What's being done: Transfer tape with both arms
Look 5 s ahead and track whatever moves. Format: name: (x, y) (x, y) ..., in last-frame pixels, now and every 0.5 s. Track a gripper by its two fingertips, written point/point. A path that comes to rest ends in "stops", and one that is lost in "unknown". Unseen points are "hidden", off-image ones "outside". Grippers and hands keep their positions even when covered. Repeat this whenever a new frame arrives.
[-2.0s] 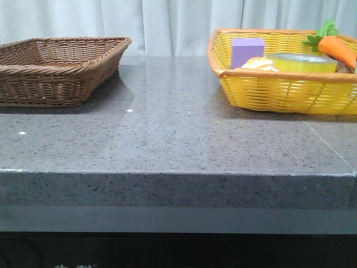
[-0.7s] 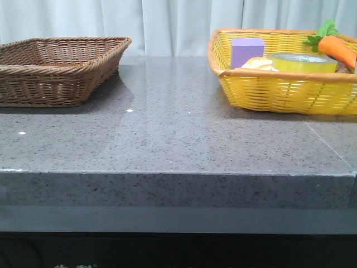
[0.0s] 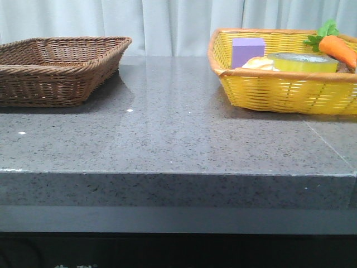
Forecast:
yellow tape roll: (302, 71) (302, 71) (302, 71) (302, 71) (302, 71) (303, 71) (307, 61) hidden hidden (250, 24) (170, 95)
robot's right gripper: outside outside outside outside (318, 36)/(353, 42) (316, 64)/(341, 67) (321, 67)/(334, 69) (340, 0)/(353, 3) outside (260, 2)/(275, 5) (182, 93)/(197, 92)

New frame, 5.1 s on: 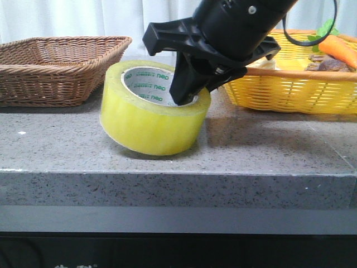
yellow tape roll: (155, 108) (152, 120) (152, 120) (152, 120) (152, 120) (152, 120) (152, 120) (152, 120) (152, 120) (154, 122) (150, 79)
robot's left gripper: outside outside outside outside outside outside outside outside (84, 94)/(130, 88) (114, 102)/(144, 99) (126, 87)/(137, 86)
robot's right gripper: (180, 95)/(195, 94) (172, 92)/(193, 92) (156, 15)/(180, 20) outside outside outside stops

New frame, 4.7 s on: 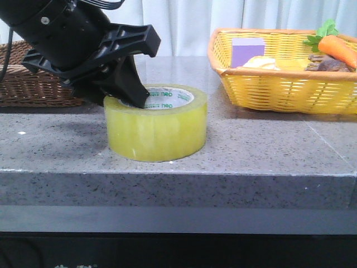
yellow tape roll: (156, 123) (145, 50) (41, 17) (35, 56) (34, 62) (34, 68) stops
robot's left gripper: (121, 101)/(135, 100) (111, 36)/(122, 34) (5, 4)/(16, 2) outside/(12, 49) outside outside stops

